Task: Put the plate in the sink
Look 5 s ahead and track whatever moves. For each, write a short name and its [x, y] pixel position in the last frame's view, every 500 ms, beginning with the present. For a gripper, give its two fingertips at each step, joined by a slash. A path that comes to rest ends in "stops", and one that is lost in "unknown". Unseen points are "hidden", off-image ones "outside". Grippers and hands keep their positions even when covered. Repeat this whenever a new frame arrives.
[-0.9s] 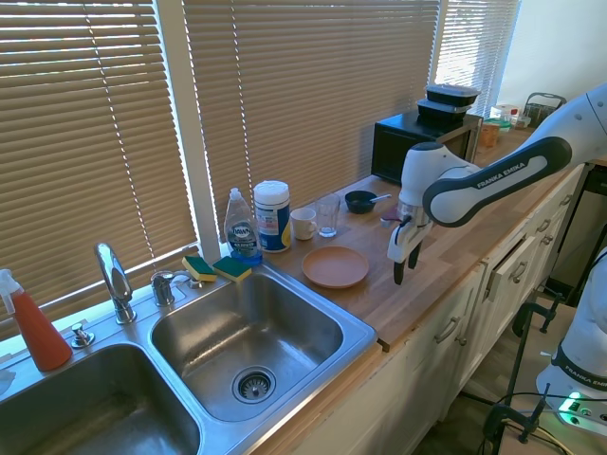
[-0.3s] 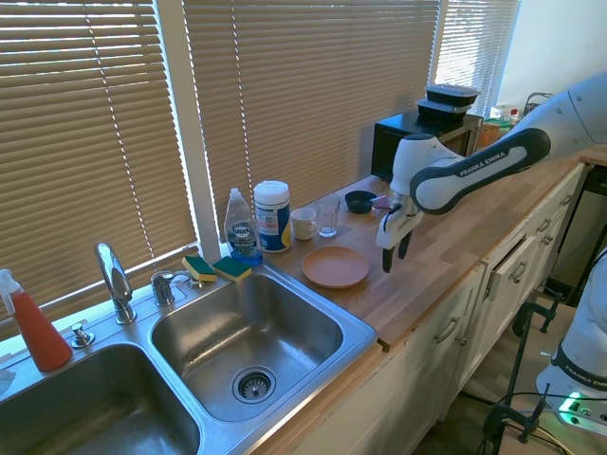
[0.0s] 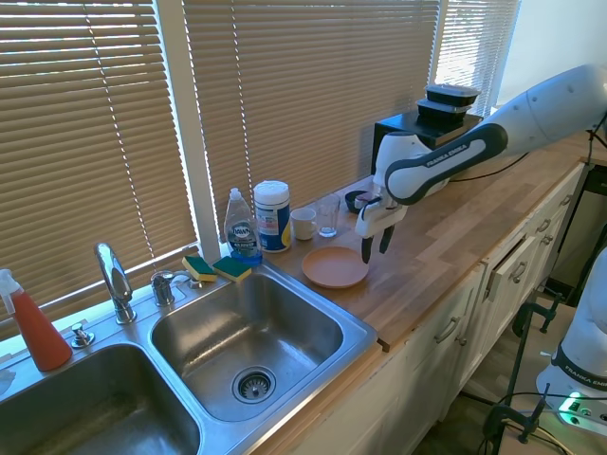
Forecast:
orange plate: [335, 266] [335, 266] [335, 266] [331, 267] [327, 268] [323, 268] [312, 258] [288, 280] [262, 306] [242, 331] [246, 348]
gripper: [379, 254]/[364, 264] [363, 255]/[345, 261] [355, 256]/[337, 261] [350, 259]/[338, 262] [345, 261]/[339, 262] [343, 260]/[343, 260] [332, 249]/[332, 249] [297, 257]/[297, 257] [279, 274]/[279, 274] [260, 318]/[260, 318] [265, 345]/[265, 345]

